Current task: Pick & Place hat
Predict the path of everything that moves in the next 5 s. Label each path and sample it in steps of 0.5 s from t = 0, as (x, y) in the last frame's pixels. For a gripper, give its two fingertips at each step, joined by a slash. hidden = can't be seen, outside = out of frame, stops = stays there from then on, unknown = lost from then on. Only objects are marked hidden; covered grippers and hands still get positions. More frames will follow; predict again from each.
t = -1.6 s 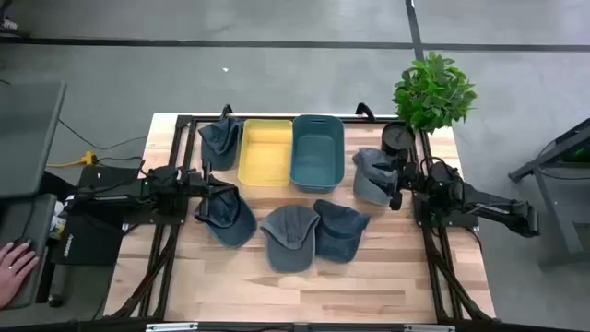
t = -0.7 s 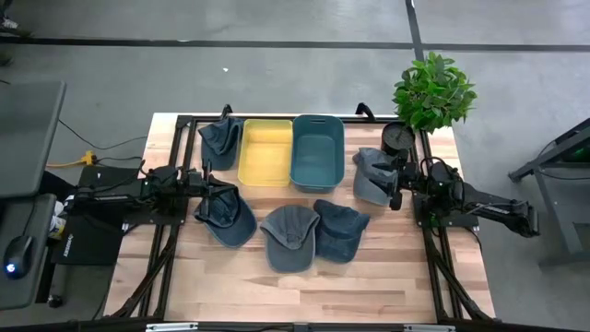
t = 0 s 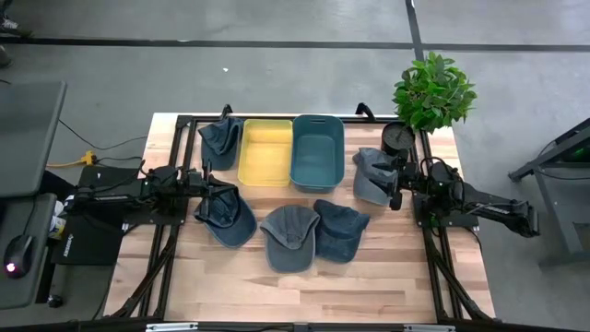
robot's left gripper: (235, 188)/(235, 188) (235, 188)/(235, 188) (235, 188)/(235, 188) (235, 190)/(235, 190) (235, 188)/(235, 188) (232, 174)/(232, 177) (219, 152)/(220, 160) (219, 155)/(222, 160) (227, 166)/(232, 172) (217, 182)/(225, 185) (208, 202)/(217, 202)

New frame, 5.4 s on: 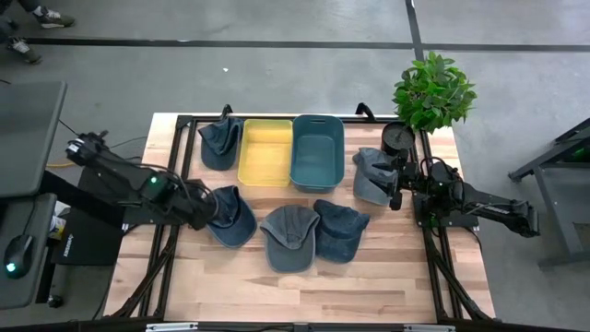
robot's left gripper: (206, 219)/(216, 219) (210, 229)/(221, 227) (209, 228)/(220, 226) (216, 245)/(227, 245) (218, 243)/(223, 254) (219, 236)/(216, 248) (217, 236)/(214, 247) (216, 229)/(209, 249) (215, 218)/(209, 238) (217, 212)/(212, 233) (218, 213)/(214, 233)

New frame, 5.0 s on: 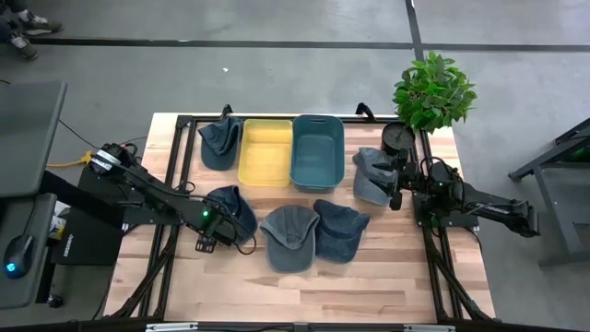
navy blue baseball cap: (226, 216) (228, 216) (228, 215) (228, 214) (228, 212) (229, 212) (233, 213) (235, 211) (243, 208) (256, 200) (265, 185)
robot's left gripper: (218, 213)/(214, 233) (218, 212)/(215, 233) (218, 214)/(215, 234) (217, 216)/(215, 232) (215, 224)/(214, 227) (214, 228)/(214, 228) (220, 224)/(220, 224) (227, 224)/(227, 224) (240, 216)/(241, 216) (261, 209)/(262, 209) (271, 194)/(271, 194)

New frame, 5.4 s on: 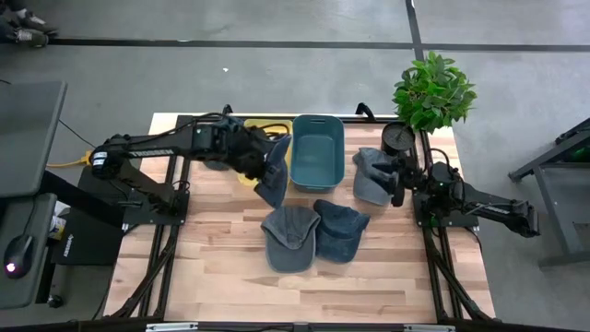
navy blue baseball cap: (273, 172) (273, 172) (275, 171) (280, 166) (288, 157) (291, 149) (290, 147) (289, 148) (291, 149) (293, 147) (294, 143)
robot's left gripper: (277, 175)/(277, 176) (277, 175)/(277, 176) (277, 176)/(278, 176) (277, 176)/(277, 176) (275, 170)/(274, 171) (272, 157)/(272, 158) (268, 151)/(267, 151) (268, 152)/(267, 152) (268, 151)/(268, 152) (269, 146)/(267, 150) (269, 150)/(267, 155)
robot's right gripper: (370, 176)/(372, 166) (372, 169)/(373, 160) (348, 161)/(348, 147) (328, 168)/(325, 152) (325, 164)/(322, 146) (317, 173)/(313, 159) (306, 169)/(302, 157) (299, 166)/(296, 155) (301, 161)/(301, 160) (304, 154)/(304, 154) (305, 151)/(305, 151)

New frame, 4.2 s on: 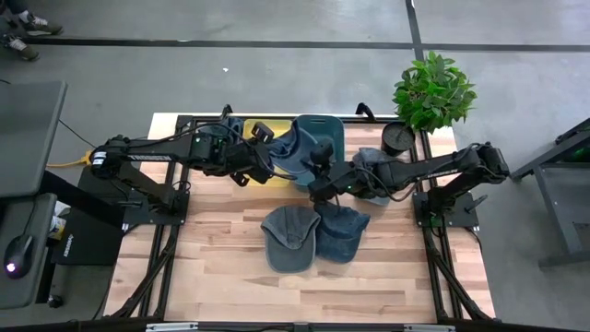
navy blue baseball cap: (292, 149) (293, 146) (295, 142) (298, 128) (302, 112) (296, 116) (288, 124) (280, 132) (278, 128) stops
robot's left gripper: (270, 148)/(268, 151) (269, 147)/(267, 151) (270, 148)/(266, 158) (264, 135)/(267, 154) (259, 141)/(273, 153) (257, 142)/(273, 144) (245, 158)/(251, 154) (250, 160)/(249, 152) (258, 157)/(256, 147) (266, 154)/(264, 144) (273, 151)/(271, 141)
robot's right gripper: (302, 159)/(302, 159) (305, 153)/(305, 153) (306, 150)/(306, 149) (311, 135)/(311, 135) (313, 128)/(313, 128) (309, 131)/(309, 131) (299, 134)/(299, 134) (293, 142)/(293, 142) (293, 136)/(293, 136) stops

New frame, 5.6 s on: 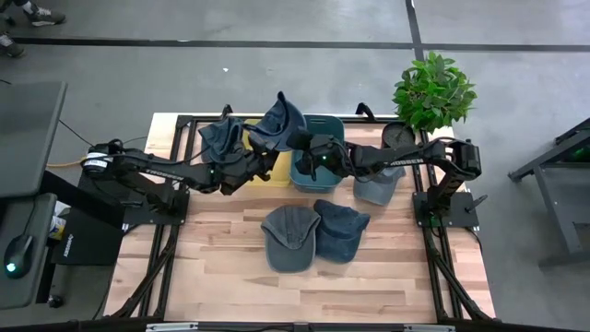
navy blue baseball cap: (277, 125) (278, 124) (276, 122) (273, 120) (269, 120) (265, 131) (264, 137) (268, 144) (269, 149) stops
robot's left gripper: (281, 146)/(281, 138) (281, 145)/(281, 145) (281, 145)/(281, 145) (279, 144)/(279, 144) (267, 142)/(267, 142) (255, 150)/(255, 150) (250, 155)/(250, 155) (254, 159)/(255, 159) (254, 161)/(256, 161) (250, 160)/(260, 159) (239, 153)/(250, 153)
robot's right gripper: (293, 133)/(293, 133) (293, 132)/(293, 132) (293, 135)/(290, 130) (300, 135)/(296, 126) (306, 138)/(306, 128) (329, 144)/(335, 130) (338, 169)/(345, 154) (339, 174)/(345, 159) stops

